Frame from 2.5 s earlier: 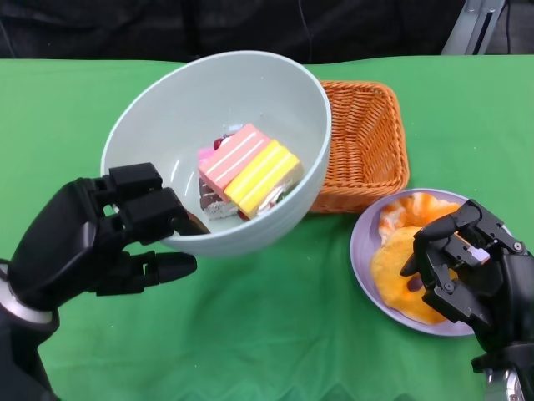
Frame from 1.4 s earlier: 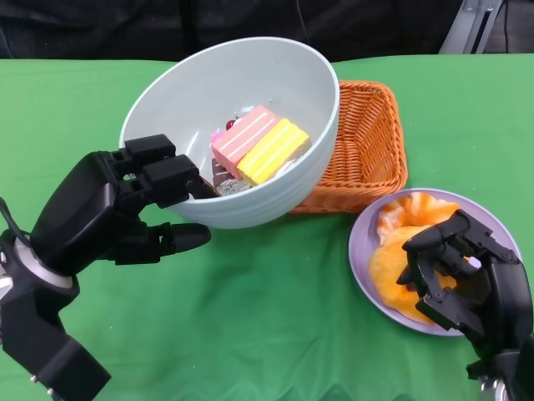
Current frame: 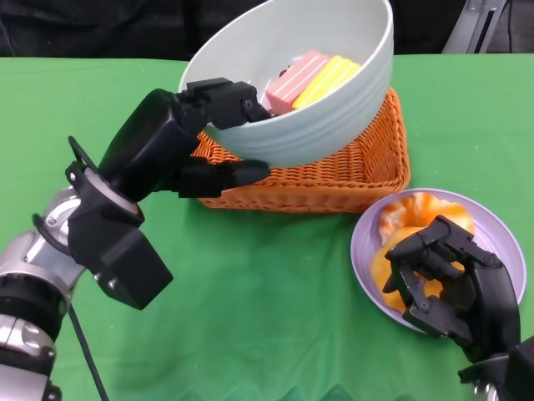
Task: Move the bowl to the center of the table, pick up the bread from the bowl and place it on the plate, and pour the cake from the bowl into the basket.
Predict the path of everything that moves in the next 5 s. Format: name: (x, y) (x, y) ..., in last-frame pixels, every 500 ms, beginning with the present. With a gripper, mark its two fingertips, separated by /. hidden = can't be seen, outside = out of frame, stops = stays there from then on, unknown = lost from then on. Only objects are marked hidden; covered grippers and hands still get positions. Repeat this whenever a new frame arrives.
pale blue bowl: (288, 77) (310, 68) (333, 59) (336, 57) (327, 57) (323, 57) (317, 52) (294, 50) (290, 49) (287, 47) (286, 39)
salmon pink cake slice: (296, 83) (318, 73) (339, 64) hidden hidden hidden (271, 141) (230, 165) (229, 164) stops
yellow cake slice: (328, 88) (349, 74) hidden hidden hidden hidden (259, 138) (246, 150) (243, 149) (240, 148) (238, 147)
bright pink cake slice: (282, 86) hidden hidden hidden hidden hidden hidden hidden hidden hidden (295, 165)
left gripper: (269, 170)/(274, 119) (287, 158)/(287, 102) (305, 146)/(300, 83) (314, 137)/(301, 68) (313, 116)/(290, 52) (305, 90)/(275, 38) (290, 62)/(255, 29) (271, 53)/(237, 29) (268, 48)/(234, 28) (264, 44)/(231, 26) (266, 53)/(233, 22)
right gripper: (394, 262)/(384, 292) (390, 266)/(379, 296) (386, 269)/(374, 299) (385, 271)/(373, 301) (383, 274)/(372, 304) (383, 276)/(372, 305) (382, 280)/(372, 309) stops

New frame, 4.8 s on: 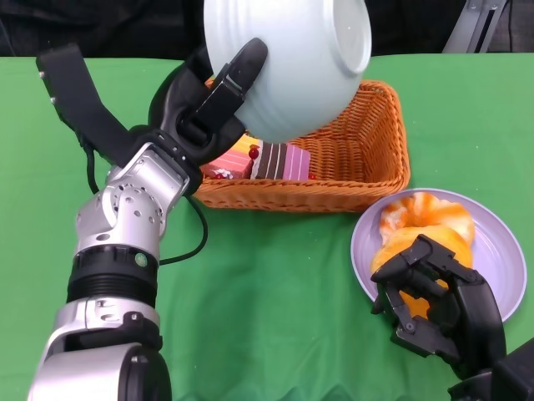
pale blue bowl: (285, 46) (287, 28) (278, 19) (248, 34) (214, 72) (180, 126) (179, 184) (190, 236) (203, 280) (205, 303) (208, 294)
left gripper: (262, 42)/(229, 25) (271, 69)/(238, 17) (264, 100)/(234, 32) (234, 136)/(218, 87) (203, 181)/(205, 150) (169, 238)/(181, 223) (161, 290)/(176, 281) (159, 335)/(176, 329) (158, 372)/(174, 369) (154, 390)/(171, 386) (160, 384)/(190, 366)
right gripper: (381, 283)/(372, 312) (382, 281)/(373, 310) (385, 277)/(374, 306) (389, 268)/(376, 297) (394, 260)/(378, 287) (403, 252)/(385, 281) (405, 247)/(386, 278) (405, 247)/(387, 278) (405, 248)/(387, 280) stops

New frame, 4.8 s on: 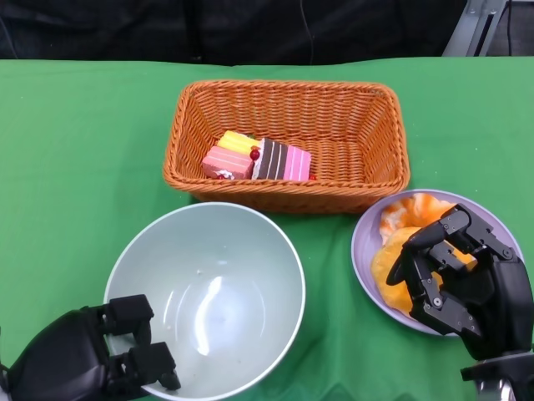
pale blue bowl: (204, 302) (213, 282) (244, 319) (249, 322) (245, 318) (240, 318) stops
left gripper: (157, 393)/(177, 388) (164, 370)/(209, 333) (164, 383)/(212, 312) (154, 380)/(198, 288) (142, 353)/(173, 259) (130, 329)/(159, 237) (118, 282)/(136, 194) (132, 263)/(144, 196) (150, 229)/(159, 231) (157, 240)/(168, 268) (161, 262)/(174, 305)
right gripper: (406, 251)/(388, 283) (403, 254)/(385, 286) (401, 255)/(384, 287) (402, 255)/(384, 287) (404, 255)/(386, 287) (402, 255)/(385, 287) (401, 256)/(384, 289) (401, 256)/(383, 289) (401, 258)/(384, 290) (404, 264)/(387, 298) (407, 272)/(391, 308)

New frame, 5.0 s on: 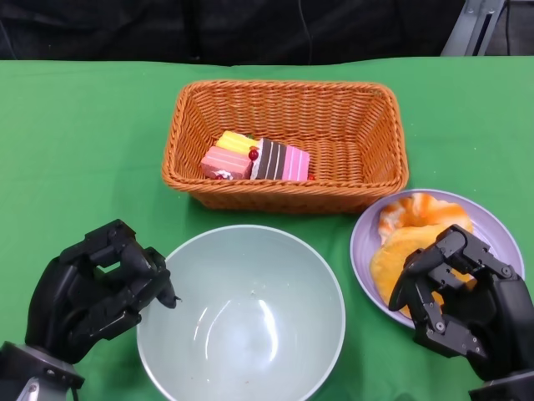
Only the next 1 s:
left gripper: (161, 262)/(174, 305) (171, 242)/(182, 292) (173, 235)/(184, 289)
right gripper: (407, 272)/(391, 308) (406, 257)/(390, 300) (400, 261)/(385, 304)

